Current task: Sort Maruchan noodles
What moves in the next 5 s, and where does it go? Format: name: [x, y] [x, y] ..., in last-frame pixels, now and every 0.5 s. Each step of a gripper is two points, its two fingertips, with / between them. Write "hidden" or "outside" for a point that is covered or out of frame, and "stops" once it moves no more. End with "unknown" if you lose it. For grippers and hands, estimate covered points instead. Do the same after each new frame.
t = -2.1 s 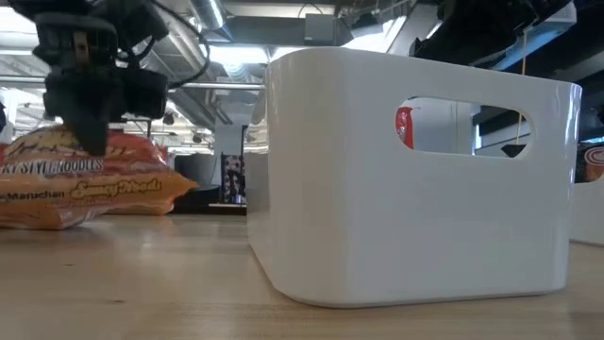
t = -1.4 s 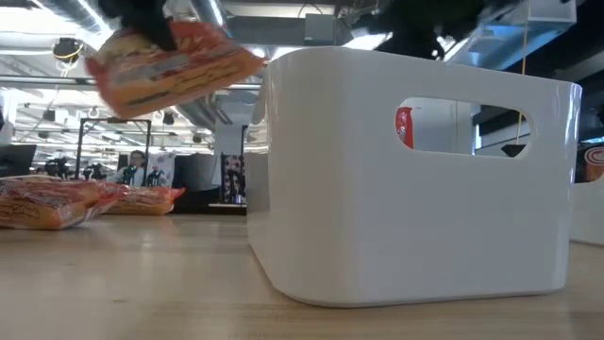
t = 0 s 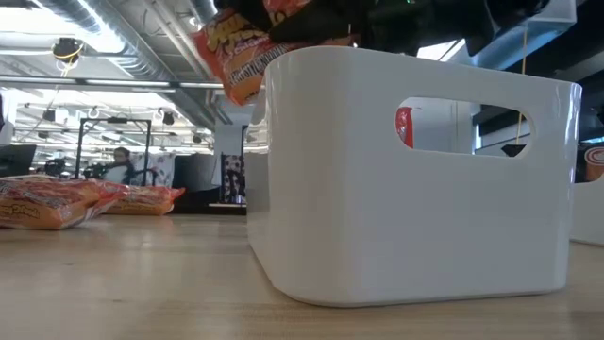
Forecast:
orange Maruchan noodle packet: [276, 52] [296, 34] [316, 17] [316, 11] [316, 6] [316, 0] [297, 0] [288, 0] [288, 0] [275, 0] [265, 7]
left gripper: [269, 30]/[262, 36] outside outside outside outside [261, 45]/[269, 5] [283, 11]/[278, 0] [288, 0]/[283, 0] [288, 0]/[283, 0] [265, 11]/[260, 0] [250, 24]/[247, 10]
right gripper: [269, 35]/[288, 52] [292, 30]/[307, 46] [314, 25]/[326, 40] [318, 17]/[328, 32] [322, 8]/[330, 25] [326, 0]/[332, 17] [311, 0]/[316, 11] [307, 0]/[311, 0] [303, 0]/[305, 0] [306, 0]/[308, 27] [314, 0]/[316, 23]

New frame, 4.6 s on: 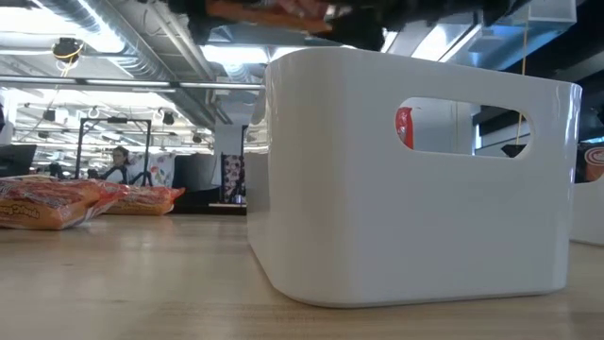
orange Maruchan noodle packet: [272, 0] [263, 8] [255, 17] [256, 21] [259, 26] [261, 29] [262, 31] [267, 26] [308, 1] [331, 0] [334, 42]
left gripper: [260, 14]/[255, 0] [248, 27]/[245, 12] [236, 40]/[236, 25] [236, 43]/[237, 29] [236, 47]/[237, 34] [236, 47]/[238, 33] [234, 49]/[236, 35] [225, 49]/[224, 32] [196, 38]/[182, 12] [190, 45]/[176, 19] [188, 44]/[174, 17]
right gripper: [307, 0]/[310, 34] [316, 0]/[318, 21] [326, 0]/[326, 8] [316, 0]/[319, 3] [299, 0]/[302, 0] [262, 18]/[276, 20] [245, 35]/[264, 37] [256, 33]/[273, 35] [310, 3]/[321, 5] [345, 0]/[349, 0] [358, 54]/[354, 51]

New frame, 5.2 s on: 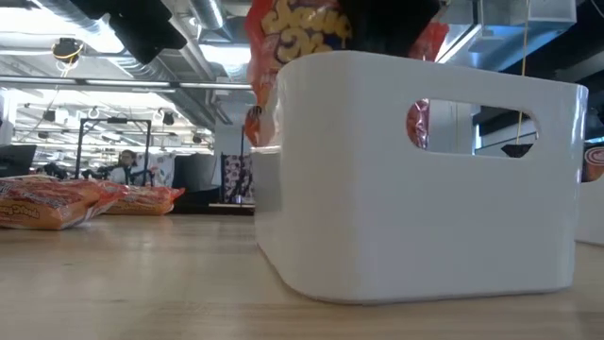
orange Maruchan noodle packet: [340, 71] [334, 77] [340, 76] [344, 132] [342, 159] [338, 171] stops
orange Maruchan noodle packet: [42, 204] [42, 204] [42, 204] [42, 204] [42, 204] [42, 204] [42, 204] [42, 204] [42, 204] [50, 205] [63, 205]
white plastic bin: [417, 178] [404, 179] [404, 180] [400, 182] [386, 184] [375, 184] stops
left gripper: [187, 42]/[173, 15] [187, 42]/[173, 15] [187, 42]/[173, 15] [187, 42]/[173, 15] [187, 42]/[173, 15] [187, 42]/[173, 15] [189, 41]/[175, 14] [189, 48]/[181, 22] [151, 109]/[159, 86] [125, 150]/[140, 133] [110, 179]/[123, 170]
right gripper: [363, 90]/[357, 85] [353, 96]/[349, 91] [354, 97]/[350, 93] [363, 148]/[357, 144] [359, 165]/[353, 161] [348, 158]/[340, 153] [346, 114]/[330, 112] [381, 68]/[363, 78] [387, 94]/[387, 90] [395, 112]/[398, 103] [405, 125]/[402, 116]

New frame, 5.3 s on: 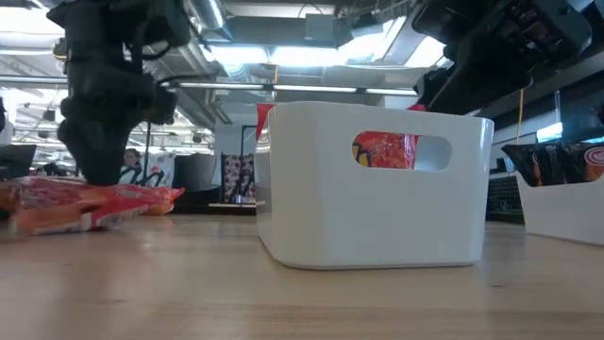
orange Maruchan noodle packet: [340, 174] [346, 172] [352, 170] [359, 168] [359, 168] [356, 168] [348, 169] [340, 170] [334, 169] [331, 166] [330, 165]
white plastic bin: [373, 185] [373, 185] [373, 185] [373, 185] [373, 185] [366, 185] [350, 185] [334, 185] [325, 184] [327, 181] [330, 181]
left gripper: [100, 195]/[113, 192] [108, 172]/[118, 159] [115, 149]/[123, 126] [123, 126]/[127, 93] [255, 124]/[222, 114] [334, 132]/[283, 134] [331, 155]/[296, 152] [328, 178]/[309, 169] [327, 190]/[317, 178] [330, 187]/[319, 175] [333, 184]/[322, 173]
right gripper: [411, 132]/[404, 125] [422, 98]/[436, 110] [433, 64]/[468, 94] [444, 30]/[500, 79] [432, 51]/[491, 82] [416, 67]/[471, 87] [393, 77]/[432, 96] [370, 87]/[393, 106] [354, 101]/[372, 118] [346, 123]/[377, 134] [357, 148]/[384, 146]

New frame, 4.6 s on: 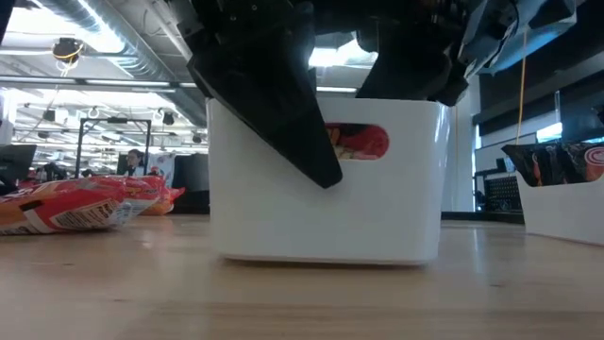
orange Maruchan noodle packet: [330, 165] [330, 165] [332, 163] [328, 142] [328, 157] [327, 168] [327, 172] stops
left gripper: [330, 186]/[319, 175] [334, 184]/[322, 173] [334, 182]/[322, 172] [331, 183]/[320, 173] [332, 185]/[321, 174] [332, 185]/[321, 175] [317, 140]/[301, 131] [299, 84]/[277, 75] [172, 98]/[171, 64] [127, 124]/[125, 85] [116, 148]/[114, 117]
right gripper: [344, 127]/[377, 137] [360, 153]/[385, 149] [341, 134]/[355, 132] [333, 116]/[343, 112] [342, 134]/[351, 127] [360, 145]/[350, 132] [383, 120]/[363, 111] [408, 87]/[380, 85] [388, 61]/[398, 54] [320, 25]/[326, 40] [259, 58]/[282, 73]

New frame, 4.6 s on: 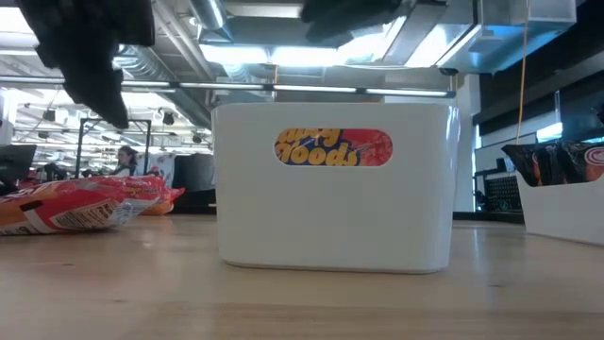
orange Maruchan noodle packet: [70, 206] [77, 206] [83, 206] [90, 205] [95, 203] [101, 201] [105, 195] [118, 194] [146, 186] [158, 148] [197, 94]
left gripper: [124, 128]/[120, 90] [114, 153]/[112, 124] [105, 177]/[104, 158] [94, 199]/[96, 187] [78, 210]/[84, 194] [62, 221]/[71, 201] [61, 221]/[71, 201] [77, 212]/[83, 196] [96, 203]/[101, 185] [76, 200]/[86, 167] [70, 193]/[79, 155]
right gripper: [304, 17]/[307, 38] [248, 69]/[276, 82] [193, 120]/[246, 125] [146, 163]/[222, 162] [133, 169]/[220, 168] [120, 174]/[219, 174] [101, 167]/[214, 179] [99, 168]/[206, 179] [103, 169]/[193, 173] [121, 133]/[190, 139] [168, 84]/[216, 89]

